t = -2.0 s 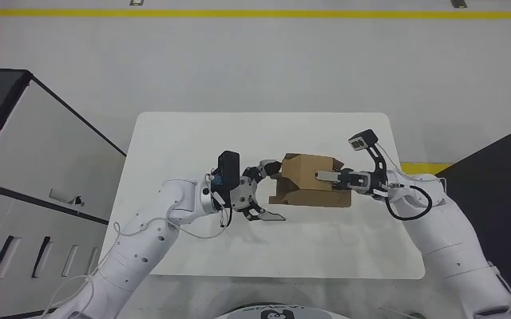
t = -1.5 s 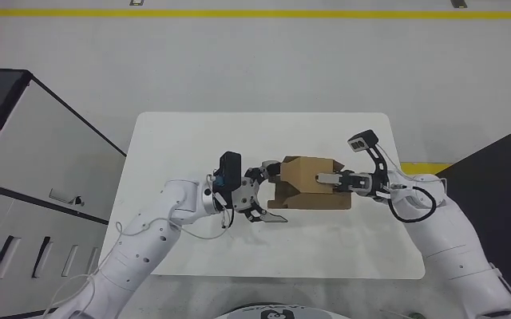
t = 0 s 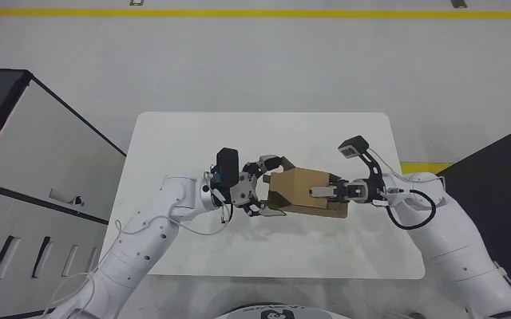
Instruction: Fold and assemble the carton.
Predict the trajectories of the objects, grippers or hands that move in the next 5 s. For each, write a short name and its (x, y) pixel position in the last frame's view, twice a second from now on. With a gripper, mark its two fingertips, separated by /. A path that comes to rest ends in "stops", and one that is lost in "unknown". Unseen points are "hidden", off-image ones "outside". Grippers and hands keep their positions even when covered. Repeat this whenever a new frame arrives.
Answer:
brown cardboard carton: (307, 191) (306, 195) (304, 198) (304, 198) (304, 199) (307, 193) (309, 190) (311, 186) (312, 181) (310, 176) (307, 171)
left gripper: (283, 159)/(287, 215) (287, 165)/(288, 221) (283, 163)/(286, 219) (283, 163)/(286, 219) (283, 163)/(286, 220) (268, 152)/(278, 206) (253, 142)/(268, 194) (248, 149)/(257, 179) (247, 162)/(248, 163) (248, 165)/(248, 167) (249, 168)/(249, 170)
right gripper: (310, 191)/(311, 194) (308, 195)/(309, 197) (307, 198)/(308, 200) (308, 199)/(309, 201) (308, 199)/(309, 202) (313, 191)/(314, 194) (317, 188)/(317, 191) (318, 185)/(319, 187) (318, 180)/(319, 182) (311, 174)/(312, 176) (305, 167)/(307, 170)

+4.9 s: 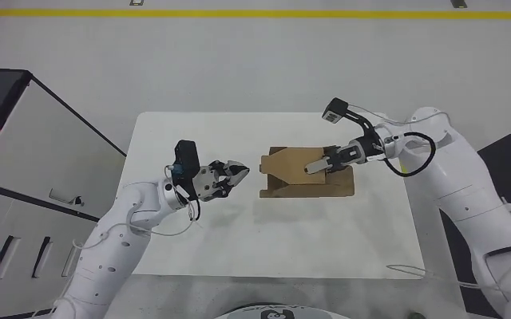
brown cardboard carton: (307, 172) (305, 168) (305, 168) (305, 171) (305, 173) (305, 172) (306, 172) (307, 172) (310, 171) (312, 162) (310, 153)
left gripper: (249, 168)/(249, 170) (251, 169)/(251, 171) (263, 174)/(263, 176) (275, 181)/(275, 183) (280, 185)/(280, 187) (281, 186)/(281, 187) (279, 183)/(279, 185) (275, 179)/(275, 181) (272, 178)/(272, 180) (272, 181)/(272, 182) (276, 189)/(276, 190)
right gripper: (305, 169)/(307, 171) (309, 163)/(310, 166) (309, 163)/(311, 166) (307, 166)/(309, 169) (307, 168)/(308, 170) (308, 168)/(309, 170) (310, 166)/(311, 169) (314, 164)/(315, 167) (316, 161)/(317, 164) (317, 154)/(318, 156) (314, 148)/(315, 150)

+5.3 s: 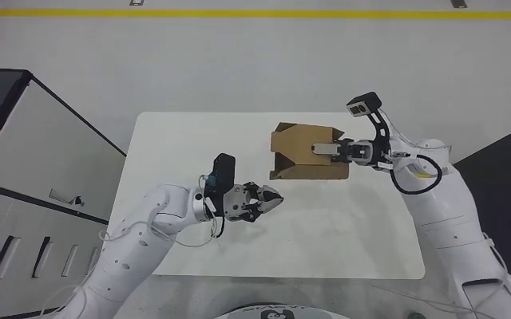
brown cardboard carton: (308, 152) (307, 161) (307, 161) (311, 151) (302, 155) (298, 162) (297, 165) (297, 167) (296, 169) (298, 168) (300, 166)
left gripper: (283, 198)/(283, 199) (282, 190)/(282, 192) (281, 188)/(281, 189) (281, 189)/(281, 191) (285, 193)/(285, 195) stops
right gripper: (312, 148)/(313, 150) (313, 155)/(314, 158) (313, 154)/(314, 156) (317, 145)/(317, 147) (307, 152)/(308, 154) (305, 160)/(306, 162) (305, 163)/(306, 165) (304, 165)/(305, 167) (303, 166)/(304, 168) (304, 164)/(305, 167) (306, 162)/(307, 164)

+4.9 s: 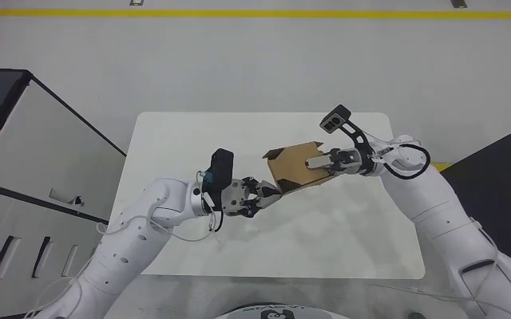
brown cardboard carton: (299, 167) (301, 166) (305, 174) (308, 169) (303, 173) (299, 171) (301, 173) (303, 175) (303, 177) (311, 174) (317, 165)
left gripper: (283, 193)/(283, 195) (283, 194)/(283, 195) (277, 191)/(277, 193) (280, 197)/(280, 199) (285, 200)/(285, 202) (283, 195)/(283, 197) (283, 196)/(283, 198) (283, 196)/(283, 198) (282, 197)/(282, 198) (282, 197)/(282, 199) (275, 184)/(275, 186)
right gripper: (306, 163)/(307, 165) (308, 160)/(309, 163) (308, 163)/(309, 165) (313, 159)/(314, 162) (308, 164)/(309, 167) (303, 166)/(304, 168) (307, 167)/(308, 169) (308, 170)/(309, 172) (309, 173)/(310, 175) (317, 166)/(317, 168) (321, 157)/(322, 159)

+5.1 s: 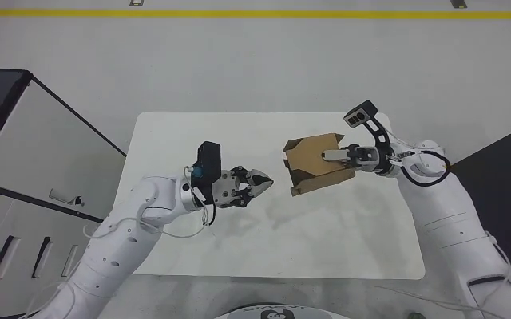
brown cardboard carton: (318, 163) (315, 159) (313, 158) (311, 157) (308, 156) (306, 156) (304, 157) (309, 158) (321, 155) (328, 153) (321, 157)
left gripper: (273, 181)/(273, 183) (282, 176)/(282, 178) (288, 178)/(288, 179) (292, 181)/(292, 183) (297, 185)/(297, 187) (305, 191)/(305, 193) (309, 191)/(309, 192) (306, 188)/(306, 189) (292, 182)/(292, 184) (289, 182)/(289, 183) (302, 188)/(302, 190)
right gripper: (322, 155)/(323, 157) (318, 151)/(319, 153) (314, 149)/(315, 152) (311, 148)/(312, 151) (307, 148)/(308, 150) (305, 148)/(306, 150) (304, 152)/(305, 154) (309, 151)/(310, 153) (325, 147)/(326, 149) (336, 144)/(336, 146) (329, 147)/(330, 150)

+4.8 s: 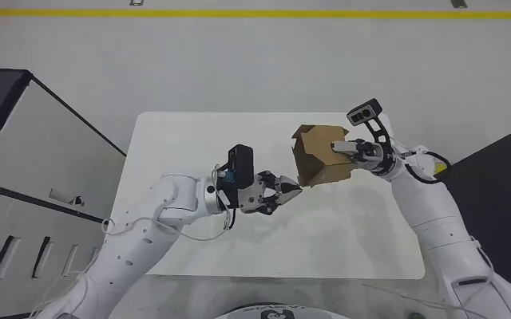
brown cardboard carton: (323, 155) (318, 160) (314, 165) (311, 168) (311, 167) (314, 163) (315, 156) (316, 149) (316, 150) (316, 157) (315, 164)
left gripper: (303, 189)/(303, 191) (302, 187)/(302, 188) (301, 186)/(301, 188) (301, 186)/(301, 188) (301, 185)/(301, 187) (298, 182)/(298, 184) (300, 186)/(300, 188) (303, 192)/(303, 193) (305, 190)/(305, 192) (306, 185)/(306, 186) (308, 179)/(308, 181)
right gripper: (331, 145)/(332, 148) (325, 151)/(326, 153) (320, 157)/(320, 159) (315, 161)/(316, 164) (316, 160)/(317, 162) (321, 156)/(322, 159) (323, 149)/(323, 152) (324, 142)/(325, 144) (324, 143)/(325, 146) (325, 151)/(325, 153) (325, 158)/(326, 161)

